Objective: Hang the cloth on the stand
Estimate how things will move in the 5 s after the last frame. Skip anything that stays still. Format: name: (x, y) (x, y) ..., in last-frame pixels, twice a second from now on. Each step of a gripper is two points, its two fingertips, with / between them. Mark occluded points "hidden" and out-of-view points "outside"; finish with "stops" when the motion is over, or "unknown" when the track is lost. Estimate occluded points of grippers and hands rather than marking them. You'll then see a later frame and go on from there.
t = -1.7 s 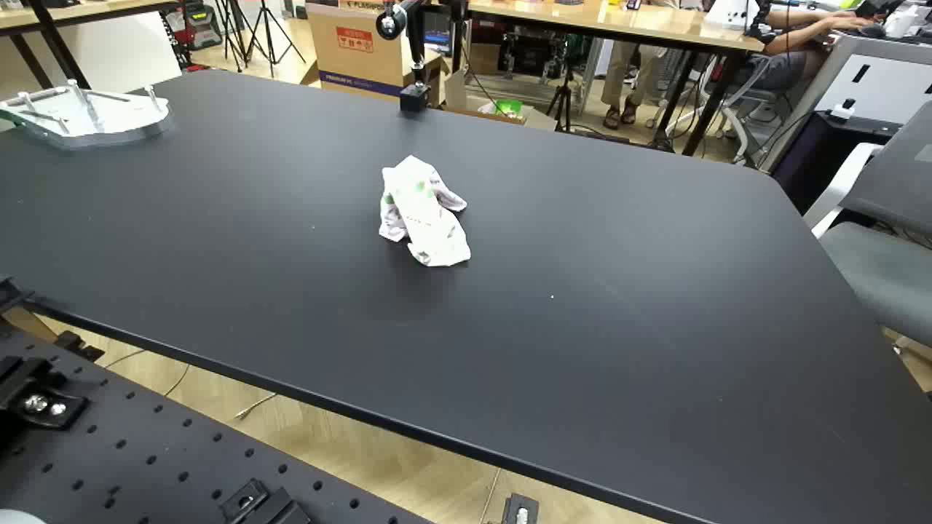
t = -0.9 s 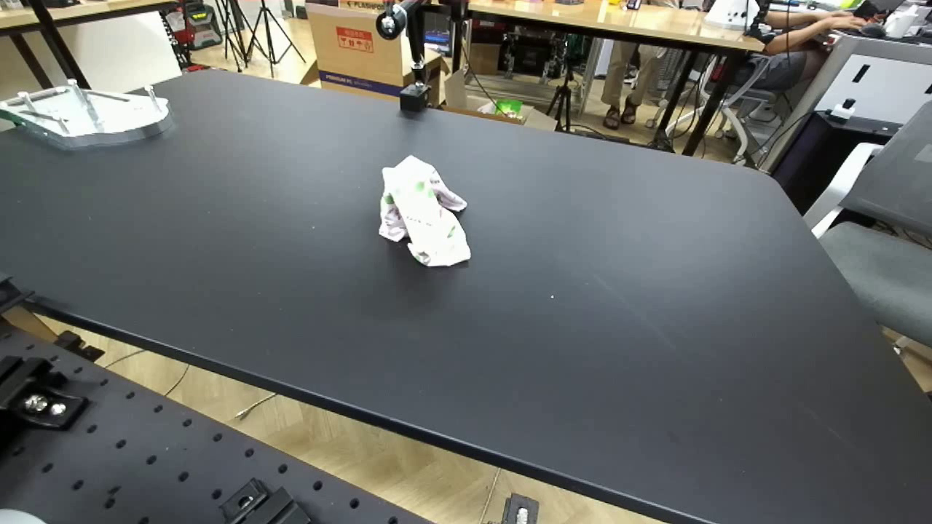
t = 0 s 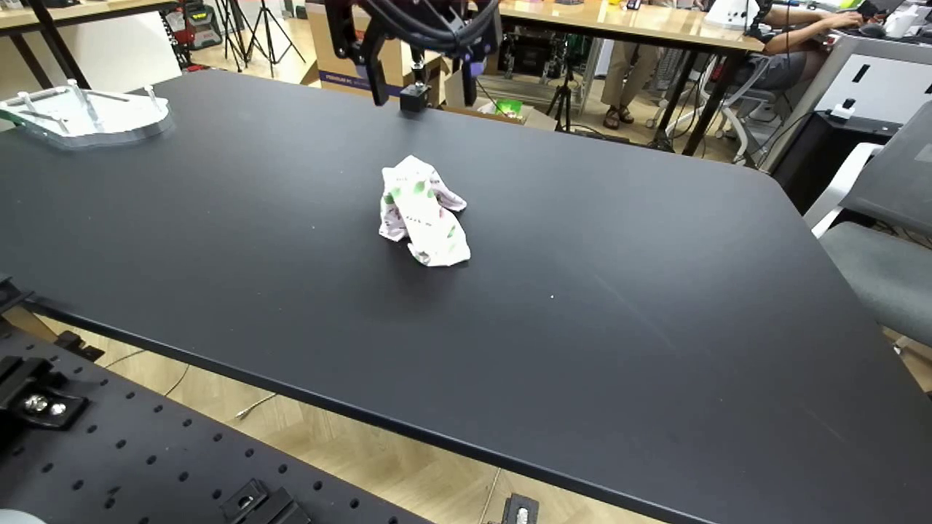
white patterned cloth: (424, 213) (424, 213) (424, 213) (425, 213) (433, 199) (449, 129) (457, 19) (422, 6) (403, 13) (399, 23) (396, 21)
gripper: (469, 99)/(388, 101) (456, 160)/(378, 164) (448, 182)/(386, 194) (439, 190)/(414, 197) (436, 172)/(435, 172) (457, 69)/(455, 69) outside outside outside outside outside

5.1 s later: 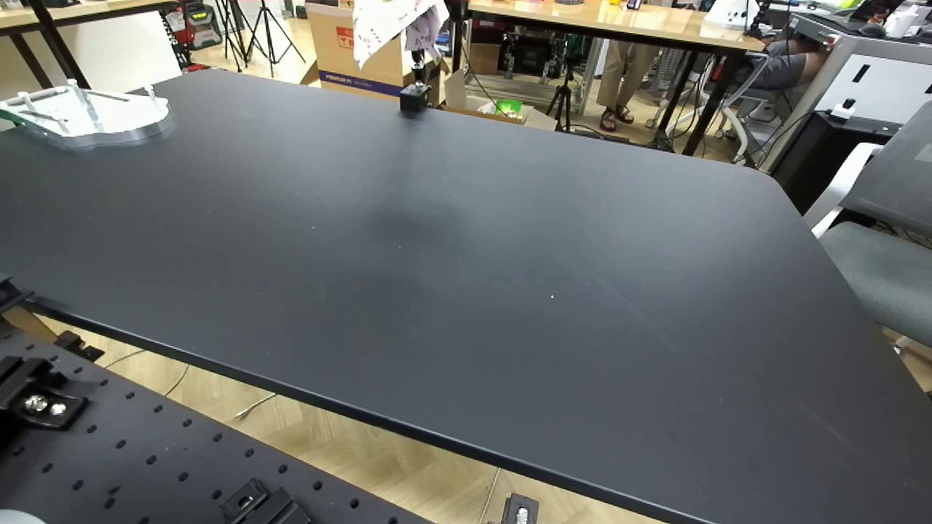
white patterned cloth: (396, 20) (392, 22) (395, 26) (402, 30) (404, 31) (399, 33) (382, 84) (387, 179) stops

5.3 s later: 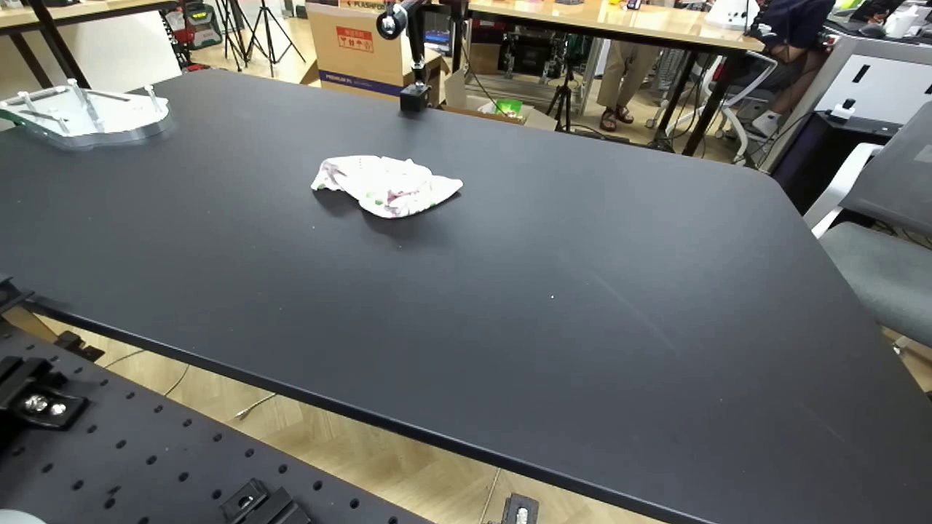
gripper: outside outside outside outside (355, 72)/(293, 84) (361, 87)/(300, 96) (377, 116)/(317, 122) (410, 153)/(353, 152) (410, 176)/(357, 169) (418, 178)/(386, 173) (405, 163)/(401, 163)

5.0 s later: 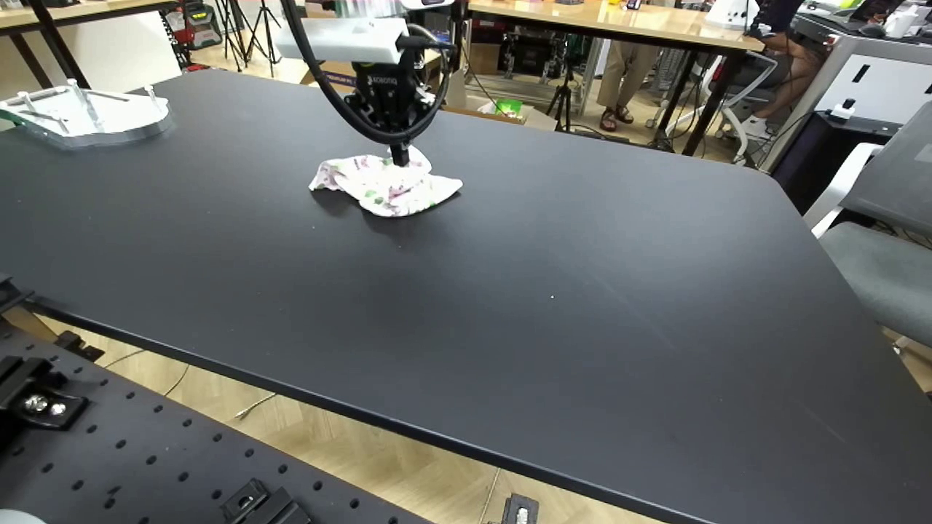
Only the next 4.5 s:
white patterned cloth: (387, 182) (385, 144) (399, 90) (378, 67) (387, 54) (388, 56) (389, 58) (391, 61) stops
gripper: (405, 163)/(401, 163) (400, 75)/(399, 75) outside outside outside outside outside outside outside outside

